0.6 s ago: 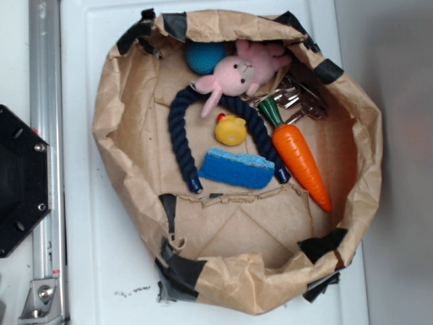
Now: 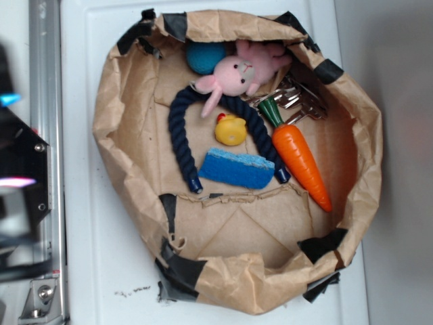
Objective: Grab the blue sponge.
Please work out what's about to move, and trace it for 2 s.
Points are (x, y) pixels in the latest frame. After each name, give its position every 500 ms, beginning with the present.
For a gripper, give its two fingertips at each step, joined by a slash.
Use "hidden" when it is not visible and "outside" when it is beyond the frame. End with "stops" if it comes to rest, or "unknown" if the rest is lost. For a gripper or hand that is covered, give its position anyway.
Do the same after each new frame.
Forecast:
black robot gripper: outside outside (241, 130)/(234, 203) (255, 138)/(245, 210) (277, 150)/(262, 221)

